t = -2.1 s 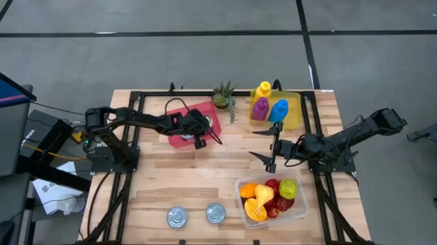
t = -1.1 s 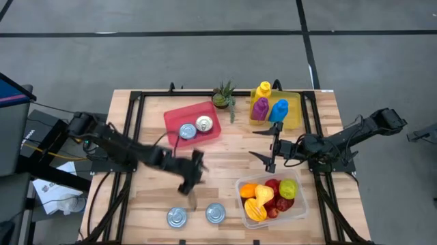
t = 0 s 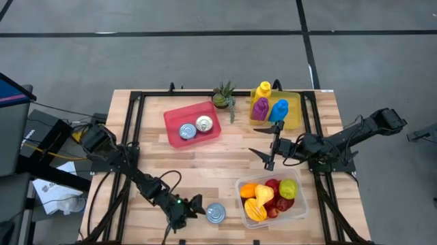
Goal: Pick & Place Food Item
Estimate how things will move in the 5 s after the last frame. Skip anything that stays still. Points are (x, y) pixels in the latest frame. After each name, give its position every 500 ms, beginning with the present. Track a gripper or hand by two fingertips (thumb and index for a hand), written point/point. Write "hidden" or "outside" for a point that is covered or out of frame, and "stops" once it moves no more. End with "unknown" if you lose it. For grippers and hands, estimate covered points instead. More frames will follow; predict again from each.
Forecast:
tin can with red label: (215, 212) (217, 211) (218, 211) (220, 210) (219, 210) (216, 206) (211, 198) stops
robot's left gripper: (206, 214)/(198, 217) (211, 216)/(203, 218) (211, 213)/(207, 215) (211, 216)/(211, 216) (214, 211)/(214, 211) (204, 195)/(204, 195) (203, 178)/(203, 178) (210, 188)/(209, 198) (206, 190)/(208, 201) (205, 190)/(208, 200) (207, 193)/(209, 203)

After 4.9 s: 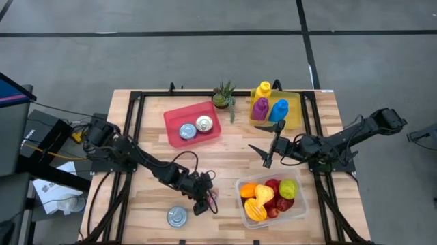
tin can with red label: (210, 197) (206, 194) (206, 190) (208, 191) (209, 181) (209, 169) (207, 155) (200, 130) (200, 121) stops
silver tin can: (177, 216) (177, 216) (177, 216) (177, 216) hidden hidden (197, 206) stops
robot's left gripper: (207, 194)/(209, 204) (206, 194)/(207, 204) (207, 199)/(203, 208) (205, 201)/(205, 202) (208, 193)/(208, 193) (210, 178)/(210, 178) (210, 167)/(210, 167) (202, 136)/(202, 136) (202, 123)/(202, 123) (204, 125)/(204, 125) (204, 123)/(205, 127)

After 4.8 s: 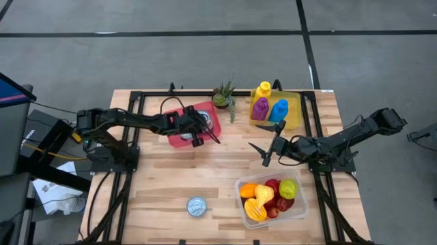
silver tin can: (197, 206) (197, 206) (197, 206) (197, 206) (197, 206) (197, 207) (201, 193) (201, 164) (202, 143) (202, 125) (202, 122)
robot's left gripper: (204, 125)/(204, 126) (204, 122)/(206, 130) (206, 137)/(207, 147) (196, 190)/(190, 198) (192, 206)/(184, 212) (192, 209)/(188, 213) (195, 201)/(195, 201) (200, 174)/(200, 174) (203, 149)/(203, 149) (205, 133)/(205, 133) (204, 128)/(204, 128)

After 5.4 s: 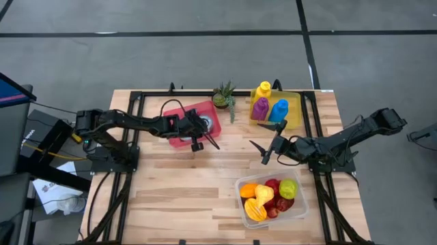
robot's left gripper: (205, 130)/(205, 131) (206, 127)/(207, 134) (217, 128)/(217, 140) (193, 140)/(192, 150) (183, 155)/(182, 163) (180, 160)/(177, 167) (178, 154)/(177, 161) (178, 153)/(177, 160) stops
robot's right gripper: (249, 140)/(257, 125) (249, 140)/(257, 125) (249, 140)/(257, 125) (249, 140)/(257, 125) (249, 140)/(257, 125) (249, 140)/(257, 125) (253, 149)/(258, 132) (273, 155)/(274, 138) (274, 162)/(272, 145) (270, 155)/(271, 140) (284, 162)/(281, 145)

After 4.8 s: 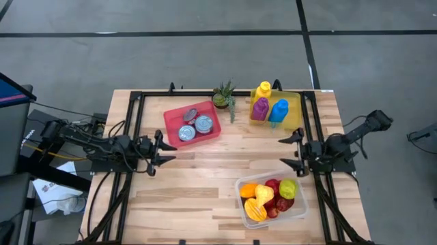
robot's left gripper: (178, 150)/(177, 157) (179, 150)/(178, 157) (183, 139)/(183, 145) (184, 138)/(184, 145) (180, 138)/(180, 145) (174, 138)/(174, 144) (175, 141)/(175, 147) stops

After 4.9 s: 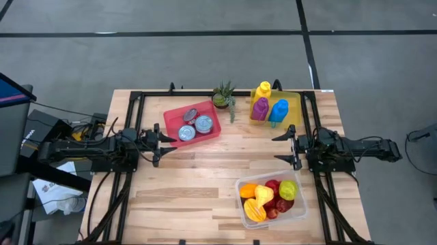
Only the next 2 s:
human hand: (10, 244)/(8, 239) (18, 235)/(14, 230) stops

